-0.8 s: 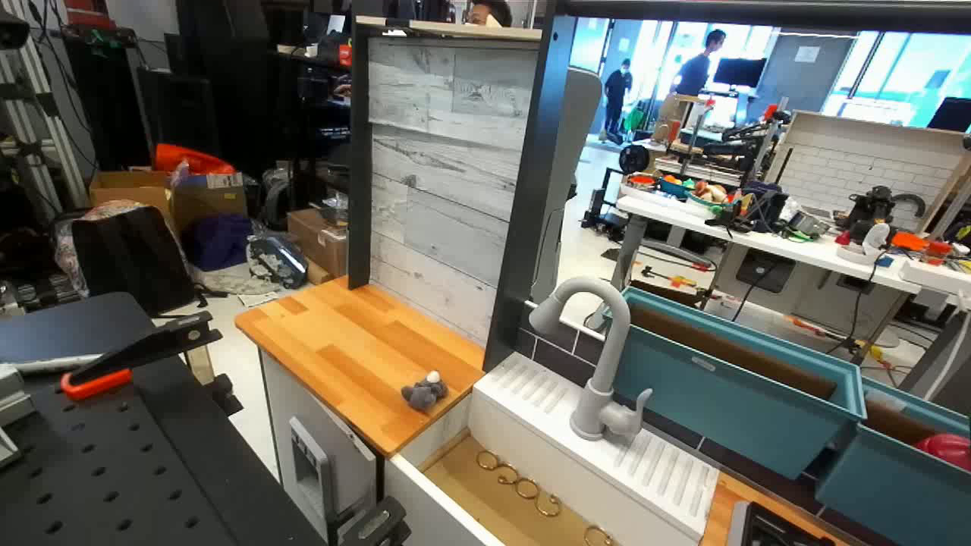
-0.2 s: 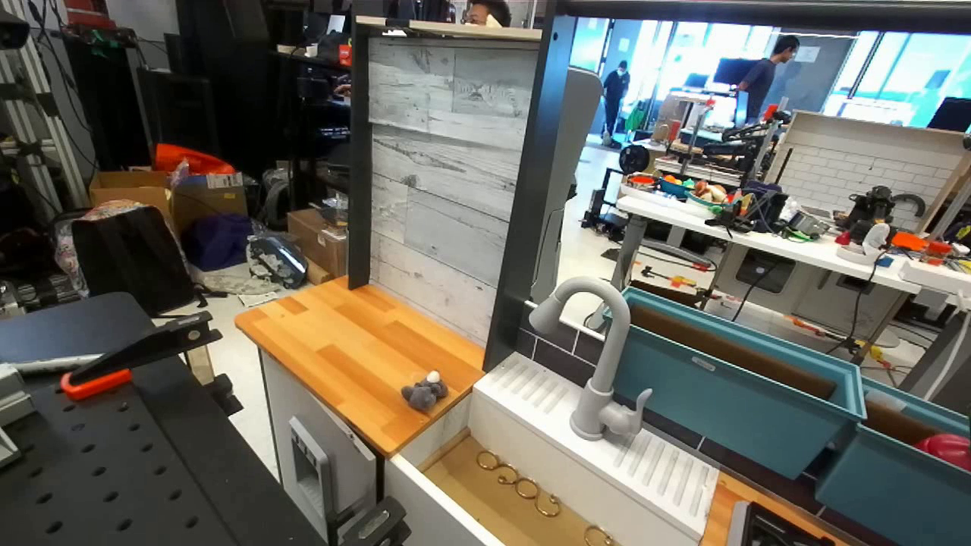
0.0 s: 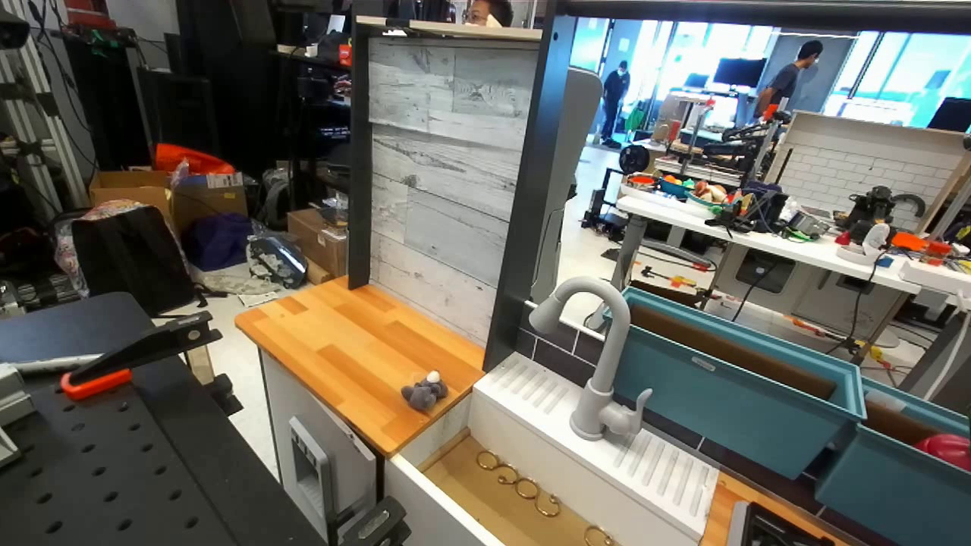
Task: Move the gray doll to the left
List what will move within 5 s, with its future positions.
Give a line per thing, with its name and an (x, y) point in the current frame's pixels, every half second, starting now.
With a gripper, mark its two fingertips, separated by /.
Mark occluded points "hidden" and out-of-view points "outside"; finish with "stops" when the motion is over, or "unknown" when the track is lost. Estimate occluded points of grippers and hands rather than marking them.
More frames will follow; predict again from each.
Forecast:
gray plush doll: (425, 393) (425, 393) (425, 393) (425, 393) (425, 393) (425, 393) (425, 393) (424, 392) (415, 381) (405, 369) (382, 335)
gripper: (301, 8)/(265, 42) (395, 126)/(342, 128) (457, 253)/(401, 230) (482, 300)/(426, 271) (467, 354)/(415, 324) (461, 393)/(411, 362) (447, 412)/(398, 383) (429, 422)/(391, 404) (419, 421)/(409, 418) (401, 403)/(399, 403) (374, 355)/(372, 355)

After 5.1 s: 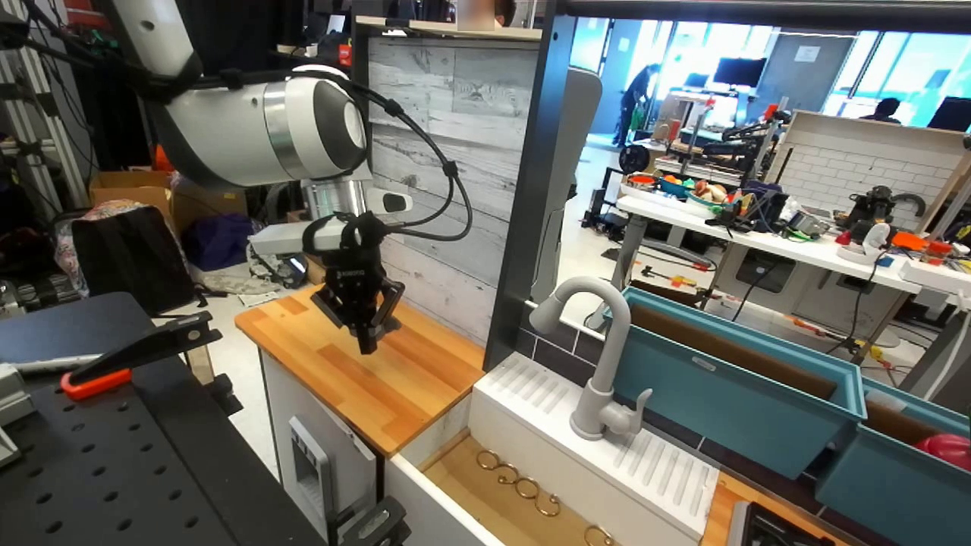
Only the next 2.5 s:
gray plush doll: (378, 329) (366, 332) (367, 344) (369, 356) stops
gripper: (371, 352)/(369, 352) (360, 352)/(357, 352) (361, 366)/(359, 366) (375, 370)/(349, 371) (388, 364)/(330, 365) (382, 351)/(330, 341)

